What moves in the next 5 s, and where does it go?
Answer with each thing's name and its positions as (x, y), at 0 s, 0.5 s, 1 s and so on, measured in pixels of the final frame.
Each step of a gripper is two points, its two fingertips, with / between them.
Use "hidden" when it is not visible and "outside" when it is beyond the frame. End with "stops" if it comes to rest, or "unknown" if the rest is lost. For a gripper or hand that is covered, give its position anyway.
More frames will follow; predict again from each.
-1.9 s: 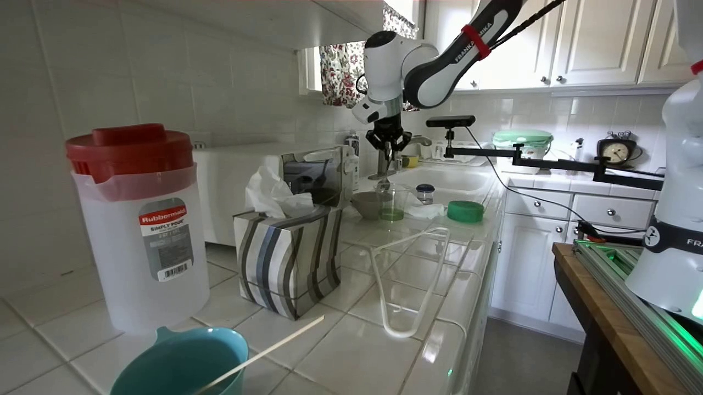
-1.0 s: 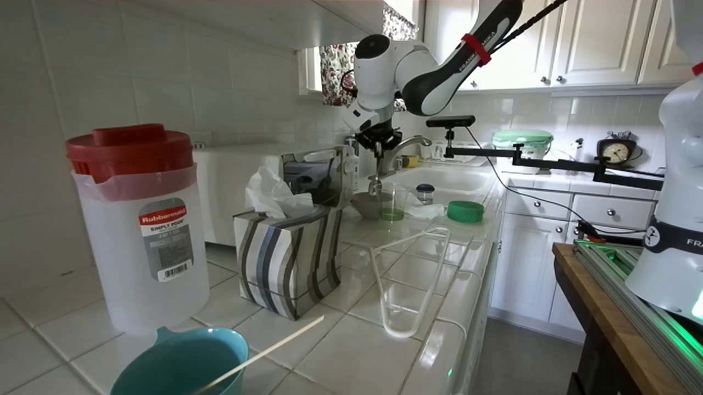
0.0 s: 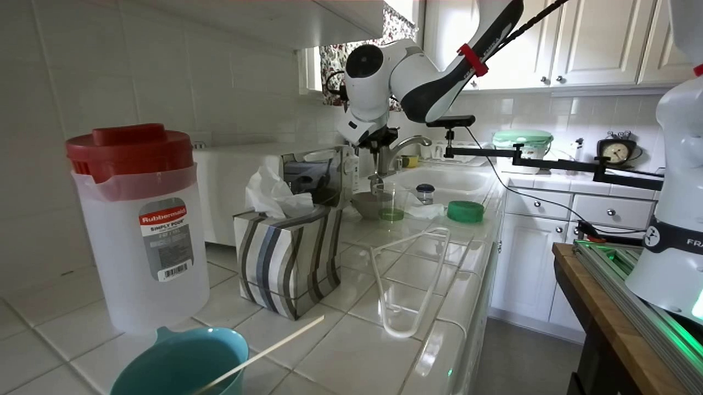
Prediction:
metal spoon: (377, 178) (373, 174) (370, 174) (370, 172) (370, 166) (376, 159) (386, 154) (382, 155) (373, 171) (379, 171) (390, 165)
gripper: (372, 150)/(377, 150) (368, 148)/(373, 147) (363, 147)/(369, 146) (362, 143)/(368, 143) (363, 141)/(369, 140) (373, 127)/(379, 127) (388, 130)/(394, 131) (390, 135)/(396, 136) (374, 151)/(380, 153) (372, 164)/(379, 167) (389, 157)/(396, 159)

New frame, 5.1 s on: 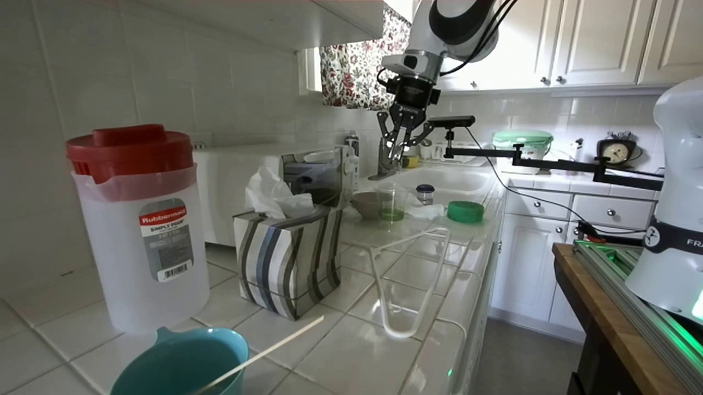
metal spoon: (391, 165) (389, 173) (388, 182) (386, 190) (382, 199) (379, 206) (379, 208) (378, 208) (373, 202) (370, 201) (373, 212)
gripper: (391, 159)/(398, 161) (394, 172)/(401, 174) (388, 176)/(395, 177) (388, 180)/(395, 181) (387, 189)/(394, 190) (388, 197)/(396, 198) (389, 201)/(396, 202) (389, 197)/(396, 198) (387, 191)/(394, 193) (381, 189)/(389, 191) (386, 202)/(393, 203)

